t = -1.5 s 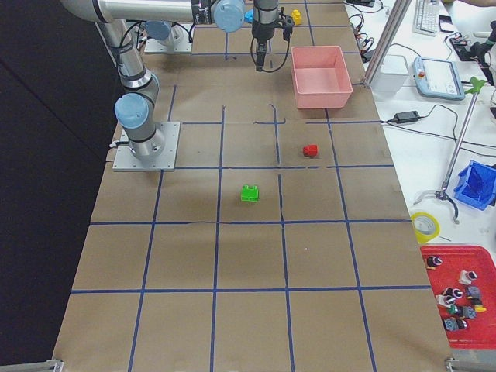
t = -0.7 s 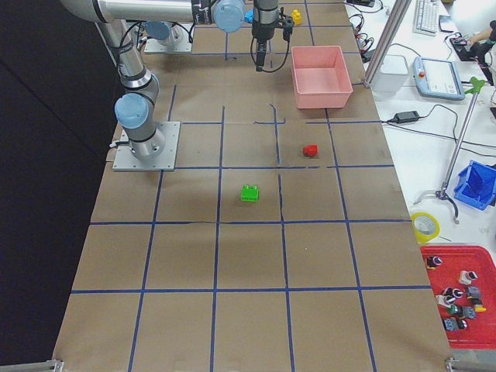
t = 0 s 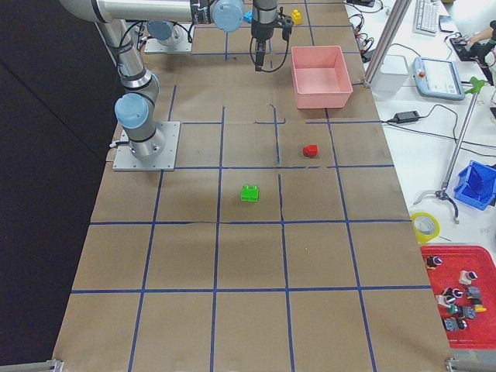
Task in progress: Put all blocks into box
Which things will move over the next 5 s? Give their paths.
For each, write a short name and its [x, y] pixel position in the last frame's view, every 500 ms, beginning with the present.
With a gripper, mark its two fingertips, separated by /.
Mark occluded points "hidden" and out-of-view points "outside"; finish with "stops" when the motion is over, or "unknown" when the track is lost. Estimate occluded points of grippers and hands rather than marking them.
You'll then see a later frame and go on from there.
green block: [250, 193] [250, 193] [250, 193] [250, 193] [250, 193] [250, 193] [250, 193] [250, 194] [250, 195] [251, 191] [279, 138]
robot's left gripper: outside outside outside outside outside [247, 6]/[259, 10] [248, 13]/[260, 17] [250, 16]/[262, 19] [250, 17]/[262, 20] [251, 19]/[261, 21] [254, 20]/[262, 22]
robot's right gripper: [259, 56]/[258, 72] [265, 66]/[263, 83] [271, 103]/[276, 123] [270, 146]/[272, 165] [260, 172]/[259, 192] [254, 179]/[253, 199] [253, 181]/[252, 201] [251, 183]/[250, 203] [247, 189]/[247, 203] [248, 187]/[247, 200] [270, 147]/[271, 160]

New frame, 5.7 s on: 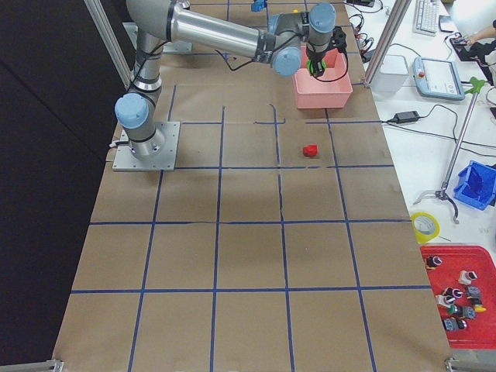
green block: [316, 67] [320, 71] [324, 75] stops
red block: [310, 150] [310, 150] [310, 150] [310, 150] [310, 150] [310, 150] [309, 150] [309, 150] [310, 140] [314, 108] [317, 76]
blue block: [258, 5] hidden hidden hidden hidden [314, 27] [314, 43] [313, 60] [313, 71] stops
robot's left gripper: [258, 12]/[266, 13] outside outside outside [307, 1]/[311, 5] [317, 26]/[320, 32] [321, 50]/[323, 57] [323, 53]/[325, 61] [322, 28]/[325, 38] outside outside
robot's right gripper: [309, 65]/[313, 78] [321, 51]/[325, 63] [321, 47]/[328, 64] [324, 52]/[331, 70] [315, 82]/[323, 99] [311, 120]/[318, 137] [311, 140]/[317, 156] [309, 145]/[314, 158] [309, 149]/[312, 155] [313, 130]/[315, 137] [318, 76]/[319, 84]

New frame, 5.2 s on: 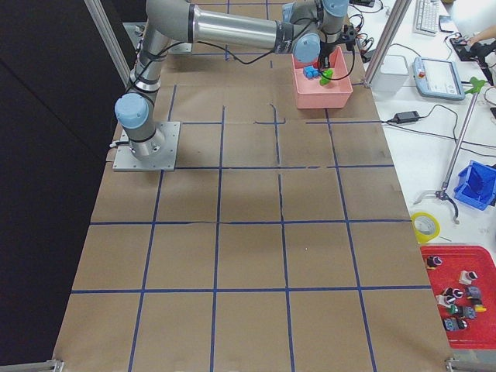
red block: [319, 65] [319, 66] [316, 70] [308, 80] [303, 86] stops
robot's left gripper: outside outside outside [309, 5]/[296, 7] [305, 15]/[292, 17] [301, 23]/[288, 24] [295, 19]/[289, 20] [295, 18]/[290, 19] [301, 4]/[296, 5] outside [314, 11]/[312, 13]
robot's right gripper: [321, 65]/[321, 72] [323, 56]/[323, 63] [321, 52]/[322, 67] [323, 49]/[324, 67] [310, 57]/[312, 75] [279, 43]/[283, 61] [252, 46]/[253, 60] [248, 52]/[248, 67] [249, 49]/[248, 64] stops

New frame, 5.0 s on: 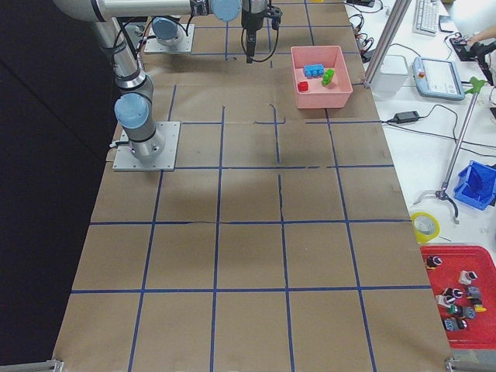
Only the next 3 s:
yellow block: hidden [324, 44] [328, 60] [330, 70] stops
robot's left gripper: [314, 11]/[312, 13] [316, 43]/[316, 46] [325, 55]/[325, 59] [323, 31]/[324, 41] outside/[307, 5] outside outside

